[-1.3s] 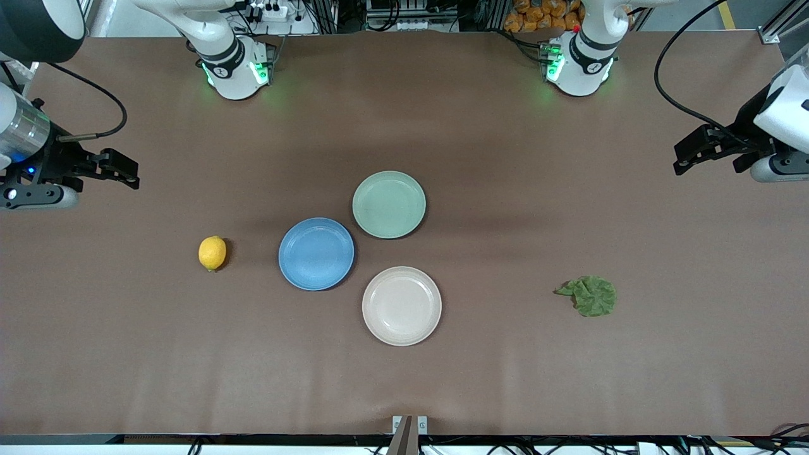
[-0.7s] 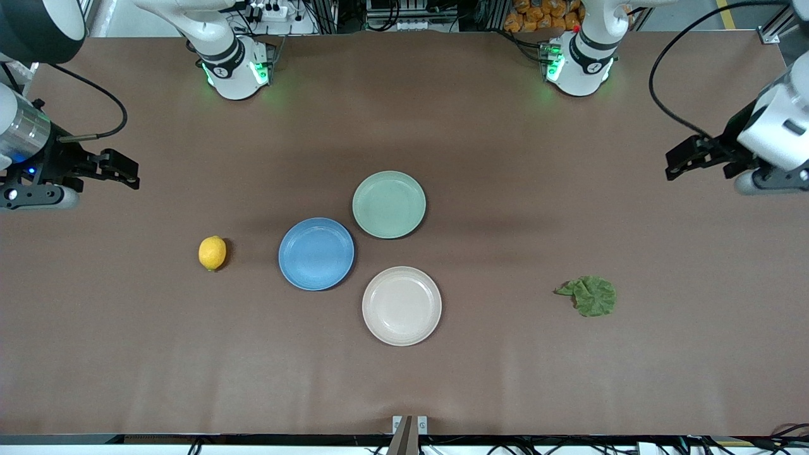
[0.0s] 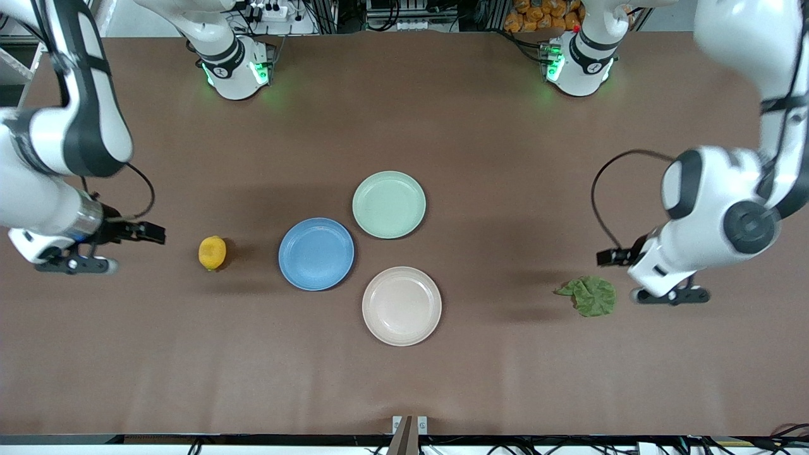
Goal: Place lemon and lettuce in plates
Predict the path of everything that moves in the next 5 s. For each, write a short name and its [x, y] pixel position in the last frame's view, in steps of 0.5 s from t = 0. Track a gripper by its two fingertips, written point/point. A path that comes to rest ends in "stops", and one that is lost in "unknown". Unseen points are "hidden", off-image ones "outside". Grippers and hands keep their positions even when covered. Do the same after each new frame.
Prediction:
yellow lemon: [212, 253] [212, 253] [212, 253] [213, 254] [259, 254] [303, 248] [311, 250] stops
green lettuce leaf: [589, 296] [590, 297] [591, 298] [592, 299] [547, 298] [453, 279] [425, 290] [410, 296] stops
robot's left gripper: [602, 265]/[642, 263] [579, 290]/[613, 288] [576, 292]/[603, 291] [585, 294]/[587, 294] [547, 292]/[548, 292] [450, 270]/[451, 270] [415, 282]/[416, 282] [410, 285]/[432, 284] [493, 244]/[538, 238] [610, 173]/[665, 168] [635, 152]/[690, 145]
robot's right gripper: [124, 240]/[164, 241] [179, 254]/[213, 253] [192, 257]/[224, 256] [203, 258]/[225, 257] [246, 258]/[268, 262] [294, 248]/[314, 255] [299, 249]/[324, 258] [285, 252]/[316, 264] [190, 236]/[228, 243] [126, 187]/[172, 194] [103, 176]/[153, 178]

